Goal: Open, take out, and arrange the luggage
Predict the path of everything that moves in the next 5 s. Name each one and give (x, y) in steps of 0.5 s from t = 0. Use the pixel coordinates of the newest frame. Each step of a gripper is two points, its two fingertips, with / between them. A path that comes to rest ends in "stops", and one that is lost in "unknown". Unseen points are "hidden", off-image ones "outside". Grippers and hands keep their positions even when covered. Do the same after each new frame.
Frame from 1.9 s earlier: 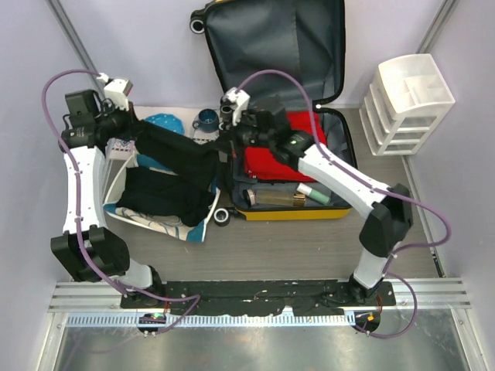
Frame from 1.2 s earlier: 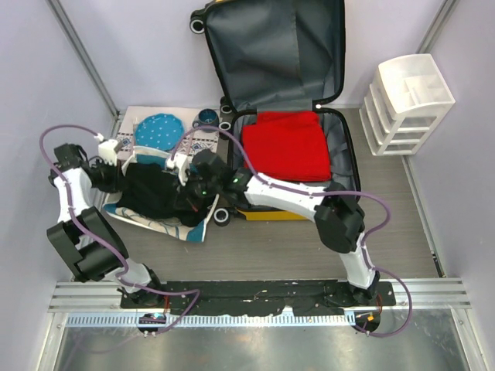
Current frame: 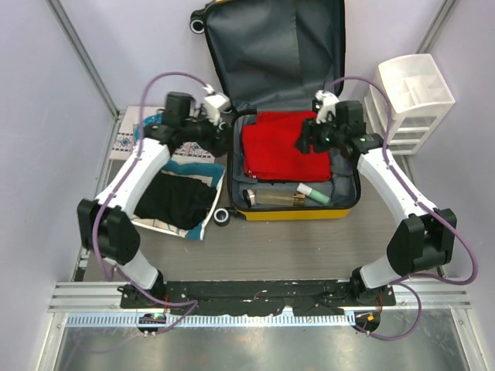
red folded garment: (286, 147) (286, 147) (286, 146) (286, 144) (286, 139) (286, 137) (286, 131) (270, 130) (205, 129) (171, 148) (164, 169)
robot's left gripper: (220, 137)/(234, 149) (247, 149)/(259, 163) (246, 145)/(258, 160) (250, 158)/(258, 180) (266, 150)/(272, 173) (267, 158)/(275, 177) (269, 159)/(269, 160) (243, 122)/(245, 125) (173, 114)/(176, 118) (136, 141)/(138, 144) (139, 176)/(140, 179)
robot's right gripper: (294, 147)/(308, 143) (320, 175)/(335, 178) (317, 175)/(324, 177) (317, 156)/(318, 156) (315, 145)/(316, 145) (315, 141)/(316, 141) (315, 136)/(315, 136) (297, 115)/(298, 115) (228, 121)/(229, 121) (180, 151)/(180, 151) (179, 201)/(180, 201)

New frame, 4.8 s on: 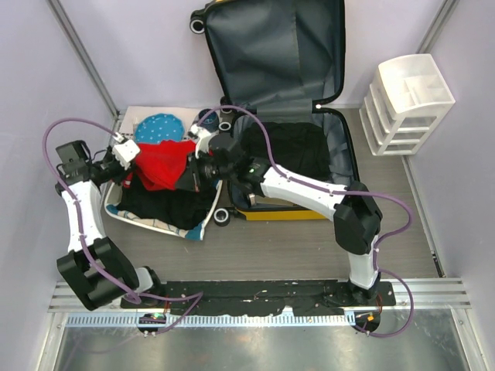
red folded garment: (161, 164) (170, 181) (167, 185) stops
robot's left gripper: (135, 163)/(138, 165) (143, 197)/(146, 206) (123, 166)/(136, 186) (148, 189)/(162, 200) (147, 190)/(162, 200) (214, 136)/(226, 156) (258, 153)/(277, 163) (250, 155)/(273, 158) (248, 159)/(270, 159) (247, 165)/(269, 163) (249, 169)/(271, 165)
robot's right gripper: (176, 188)/(177, 188) (187, 225)/(190, 221) (201, 176)/(210, 168) (199, 180)/(207, 173) (213, 181)/(222, 174) (282, 139)/(296, 134) (313, 157)/(330, 157) (303, 162)/(322, 165) (310, 164)/(312, 164) (317, 161)/(317, 161) (303, 163)/(322, 169)

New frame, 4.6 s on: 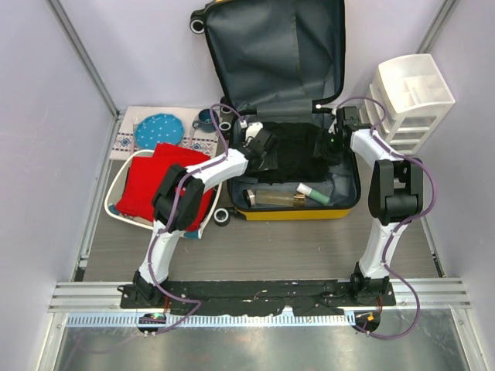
black folded garment: (287, 152) (288, 152) (288, 152) (289, 152) (287, 150) (288, 152) (288, 152) (288, 152) (290, 151) (286, 142) (244, 132)
robot's left gripper: (248, 168)/(270, 164) (249, 169)/(271, 165) (255, 170)/(272, 166) (266, 166)/(267, 166) (269, 155)/(271, 155) (263, 163)/(282, 162) (259, 170)/(280, 166) (264, 171)/(282, 166) (274, 165)/(276, 165) (270, 145)/(272, 146) (223, 128)/(227, 128)
robot's right gripper: (310, 160)/(323, 164) (302, 166)/(321, 172) (306, 170)/(314, 173) (306, 168)/(308, 169) (305, 154)/(307, 155) (308, 161)/(310, 162) (309, 163)/(311, 164) (309, 164)/(311, 165) (307, 162)/(309, 163) (303, 142)/(305, 143) (260, 136)/(262, 136)

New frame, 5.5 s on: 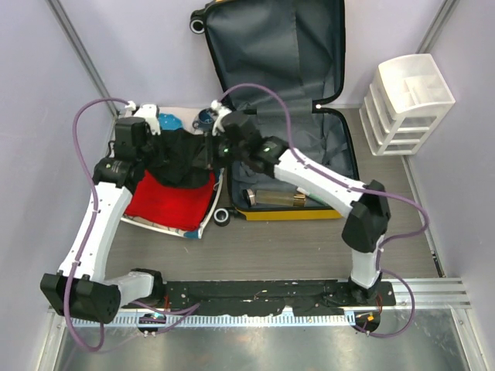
red folded garment: (168, 187) (168, 187) (167, 189) (166, 190) (165, 192) (151, 197) (121, 203) stops
black folded garment: (178, 158) (171, 178) (168, 181) (166, 182) (166, 185) (152, 193) (124, 199) stops
white laundry basket: (165, 193) (165, 193) (165, 193) (164, 195) (163, 196) (148, 201) (118, 208) stops
robot's left gripper: (164, 153)/(168, 153) (146, 181)/(149, 181) (142, 185)/(146, 185) (126, 149)/(149, 153) (163, 176)/(179, 182) (138, 197)/(155, 202) (113, 199)/(135, 204) (124, 141)/(148, 151) (187, 148)/(205, 162) (198, 147)/(216, 160) (199, 152)/(217, 165)
robot's right gripper: (192, 166)/(195, 166) (173, 205)/(176, 205) (165, 210)/(170, 209) (172, 204)/(189, 195) (215, 173)/(232, 166) (221, 177)/(238, 170) (227, 165)/(244, 158) (300, 95)/(320, 93) (375, 112)/(397, 116) (413, 81)/(438, 78) (402, 93)/(415, 91)

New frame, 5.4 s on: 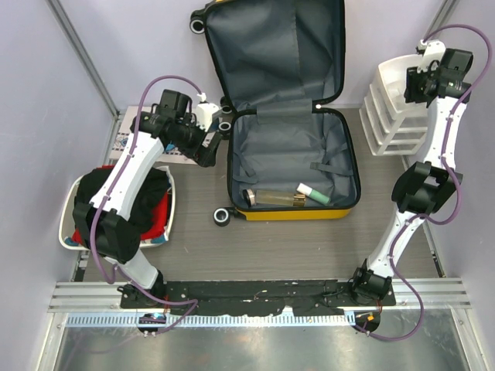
white plastic drawer organizer: (405, 105) (405, 105) (408, 116) (407, 149) (410, 167) (413, 173) stops
green tube with white cap: (313, 194) (313, 194) (313, 194) (313, 194) (313, 194) (313, 194) (313, 194) (313, 194) (314, 194) (372, 144) (426, 138)
robot's left gripper: (198, 151)/(216, 164) (199, 152)/(217, 164) (203, 151)/(221, 162) (208, 154)/(225, 165) (211, 155)/(227, 166) (209, 158)/(226, 169) (198, 155)/(217, 160) (199, 156)/(217, 160) (199, 156)/(217, 160) (201, 154)/(220, 158) (211, 147)/(228, 155)
robot's right gripper: (405, 94)/(416, 92) (409, 99)/(410, 99) (415, 106)/(415, 106) (418, 141)/(418, 141) (409, 150)/(430, 146) (335, 147)/(348, 137) (305, 202)/(313, 192) (301, 196)/(309, 186) (304, 192)/(308, 186) (325, 124)/(334, 120) (443, 114)/(458, 116)

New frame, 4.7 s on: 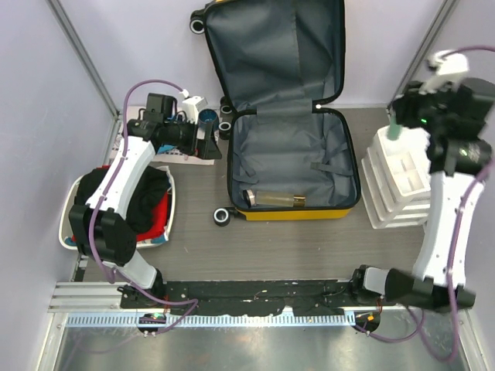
green tube with white cap: (397, 122) (447, 149) hidden hidden hidden hidden (450, 155) stops
clear bottle with gold cap: (280, 199) (280, 199) (280, 199) (280, 199) (280, 199) (280, 199) (280, 199) (280, 199) (283, 199) (288, 189) (285, 163)
robot's left gripper: (204, 151)/(223, 156) (214, 144)/(231, 151) (216, 138)/(232, 145) (216, 138)/(232, 144) (215, 136)/(232, 143) (201, 127)/(219, 133) (203, 139)/(219, 146) (203, 145)/(220, 151) (205, 140)/(221, 145) (203, 138)/(220, 148) (243, 149)/(242, 178)
robot's right gripper: (392, 103)/(404, 101) (458, 125)/(472, 130) (468, 130)/(480, 137) (457, 133)/(470, 140) (450, 100)/(482, 109) (329, 124)/(347, 112) (293, 181)/(300, 167) (271, 206)/(274, 192) (276, 207)/(278, 198) (281, 193)/(285, 184) (275, 171)/(280, 165)

